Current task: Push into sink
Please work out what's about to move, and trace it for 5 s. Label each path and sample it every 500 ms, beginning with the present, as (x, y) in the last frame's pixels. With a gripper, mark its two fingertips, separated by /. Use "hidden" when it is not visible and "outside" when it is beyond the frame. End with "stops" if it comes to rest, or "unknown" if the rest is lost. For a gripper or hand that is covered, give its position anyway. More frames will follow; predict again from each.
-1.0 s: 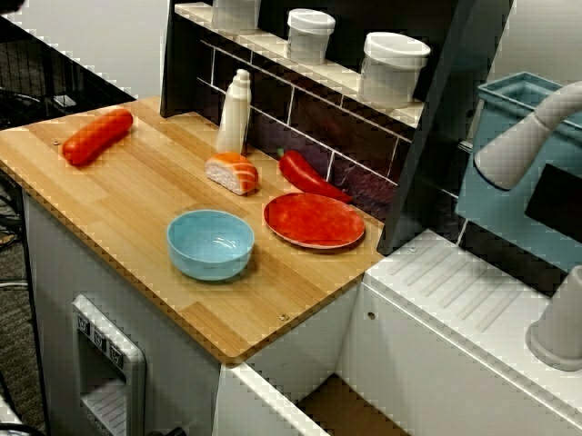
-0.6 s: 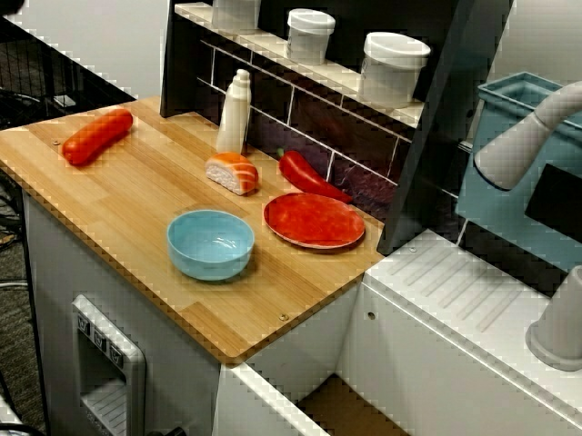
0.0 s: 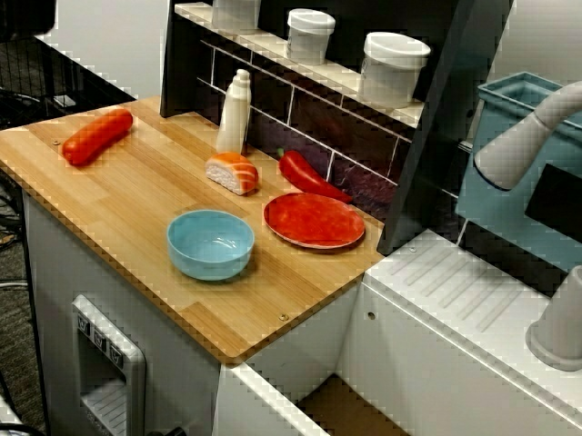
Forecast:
light blue bowl: (210, 244) (210, 244) (210, 244) (210, 244) (210, 244) (214, 247) (234, 261) stops
black robot gripper: outside (69, 83)/(121, 114) (76, 118)/(116, 151) (73, 145)/(107, 178) (85, 162)/(122, 194) (118, 178)/(154, 212) (142, 208)/(180, 244) (162, 210)/(203, 247) (135, 172)/(176, 202) (125, 172)/(165, 202) (124, 191)/(163, 222)

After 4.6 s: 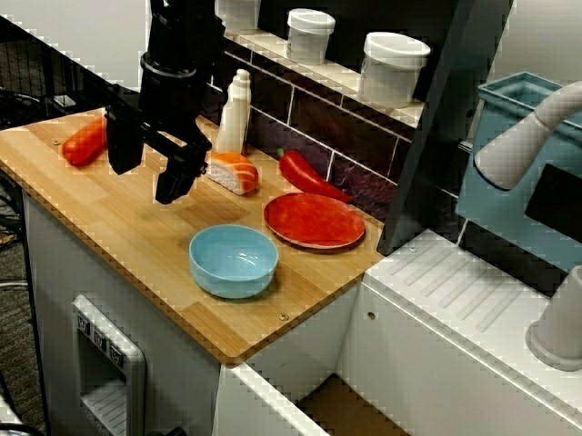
light blue bowl: (234, 261) (234, 261) (253, 272) (298, 309) (339, 389) (337, 384) stops
black robot gripper: (123, 172)/(163, 202) (124, 196)/(163, 227) (142, 222)/(183, 254) (181, 255)/(227, 287) (201, 297)/(249, 334) (196, 294)/(245, 330) stops

